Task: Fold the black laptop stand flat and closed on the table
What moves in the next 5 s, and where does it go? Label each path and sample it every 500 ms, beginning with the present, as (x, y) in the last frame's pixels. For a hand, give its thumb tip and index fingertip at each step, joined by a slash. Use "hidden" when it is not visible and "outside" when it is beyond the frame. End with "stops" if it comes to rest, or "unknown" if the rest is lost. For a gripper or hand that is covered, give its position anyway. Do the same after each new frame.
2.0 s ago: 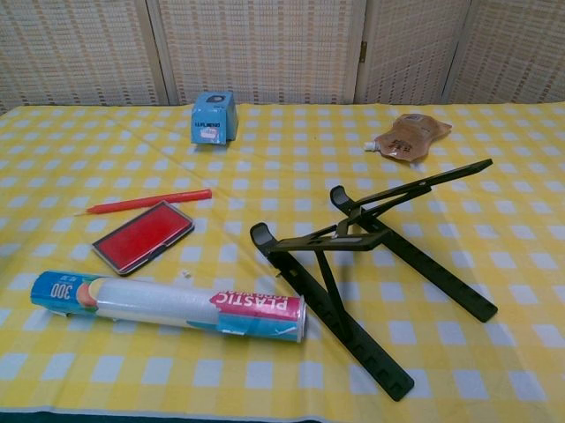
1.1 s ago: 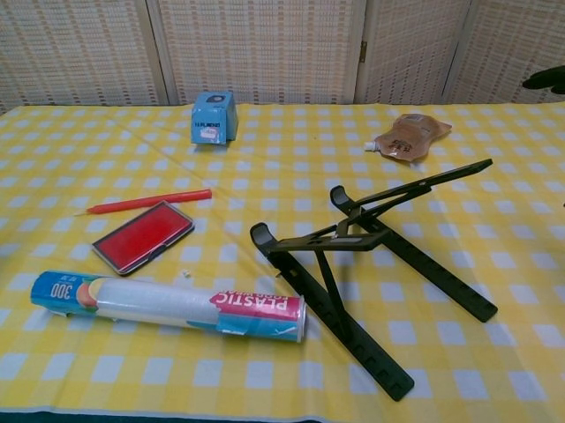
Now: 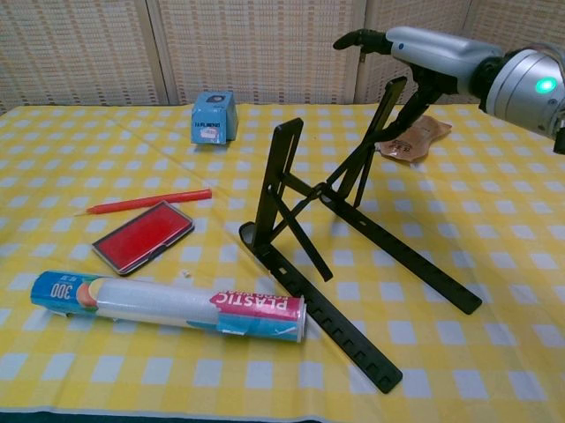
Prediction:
black laptop stand: (343, 231) (328, 218) (324, 206) (325, 208) (325, 208) (325, 208) (325, 208) (323, 206) (325, 206) stops
right robot hand: (367, 139)/(335, 47) (350, 108)/(319, 21) (330, 100)/(305, 18) (352, 105)/(325, 19) (389, 128)/(369, 49) (372, 156)/(357, 96) (343, 162)/(333, 121) (334, 164)/(327, 128) (335, 165)/(330, 130) (338, 166)/(334, 131) (339, 165)/(335, 131)

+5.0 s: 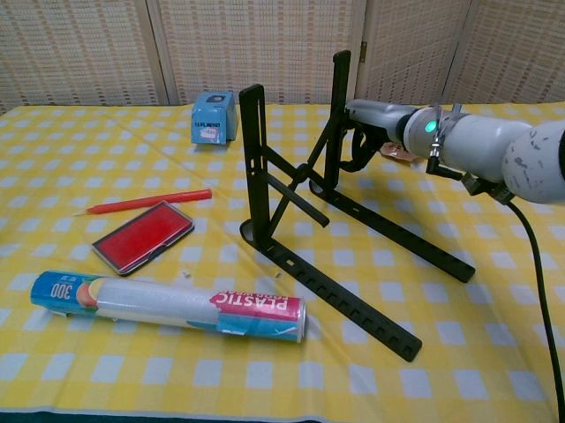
black laptop stand: (328, 205) (333, 216) (327, 217) (327, 217) (327, 217) (327, 217) (327, 217) (327, 217) (322, 216) stops
right robot hand: (339, 165)/(335, 131) (355, 168)/(351, 133) (358, 164)/(344, 125) (409, 112)/(381, 60) (425, 128)/(372, 93) (291, 222)/(224, 174) (238, 251)/(187, 208) (239, 252)/(197, 215) (235, 251)/(197, 215) (253, 212)/(209, 168) (324, 55)/(286, 1)

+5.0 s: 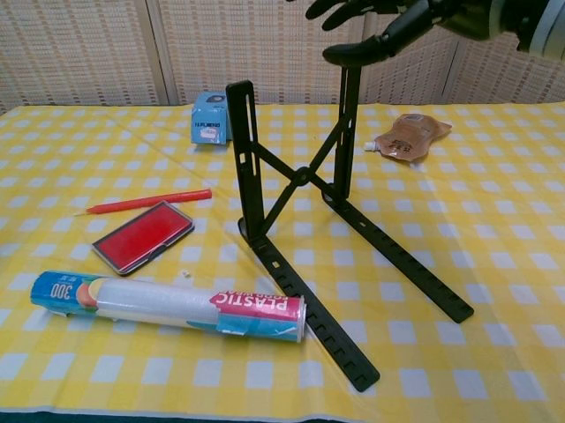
black laptop stand: (321, 216) (321, 216) (321, 216) (337, 237) (356, 275) (356, 275) (356, 275) (356, 275) (355, 275) (350, 274) (336, 271)
plastic food wrap roll: (169, 306) (169, 306) (169, 306) (168, 308) (165, 312) (166, 311) (166, 311) (166, 311) (166, 311) (165, 312) (153, 330)
left robot hand: outside outside outside outside outside (100, 207)/(158, 112) (175, 248)/(230, 166) (227, 266)/(276, 183) (247, 267)/(294, 185) stops
right robot hand: (324, 55)/(286, 1) (334, 53)/(319, 14) (328, 71)/(311, 16) (375, 83)/(343, 20) (428, 93)/(375, 13) (434, 167)/(365, 79) (456, 208)/(376, 137) (473, 237)/(402, 188) (477, 266)/(406, 219) (454, 284)/(381, 240) (435, 289)/(365, 245)

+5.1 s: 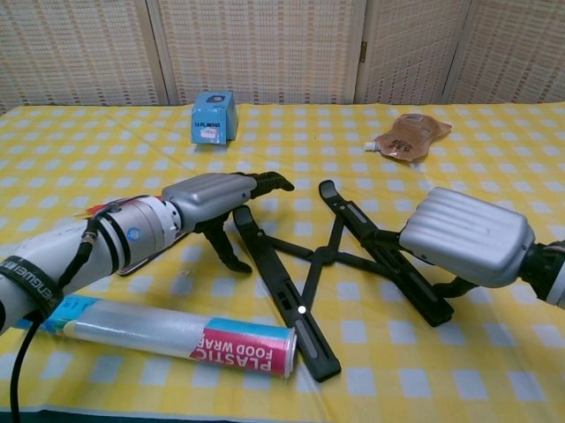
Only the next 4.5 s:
black laptop stand: (334, 271) (315, 269) (306, 269) (301, 267) (300, 266) (298, 265) (296, 263) (301, 255) (305, 243) (300, 247)
plastic food wrap roll: (152, 332) (139, 339) stops
left robot hand: (250, 271)/(292, 189) (247, 268)/(288, 186) (255, 269)/(295, 187) (247, 259)/(288, 175) (218, 237)/(258, 151) (196, 224)/(234, 137) (186, 221)/(221, 133) (182, 217)/(217, 130) (175, 207)/(212, 120) (106, 175)/(132, 82)
right robot hand: (433, 290)/(363, 245) (400, 292)/(332, 245) (374, 297)/(306, 247) (362, 300)/(286, 247) (367, 302)/(267, 262) (364, 302)/(249, 283) (350, 297)/(242, 290) (342, 290)/(259, 281) (342, 270)/(261, 251) (419, 207)/(334, 139)

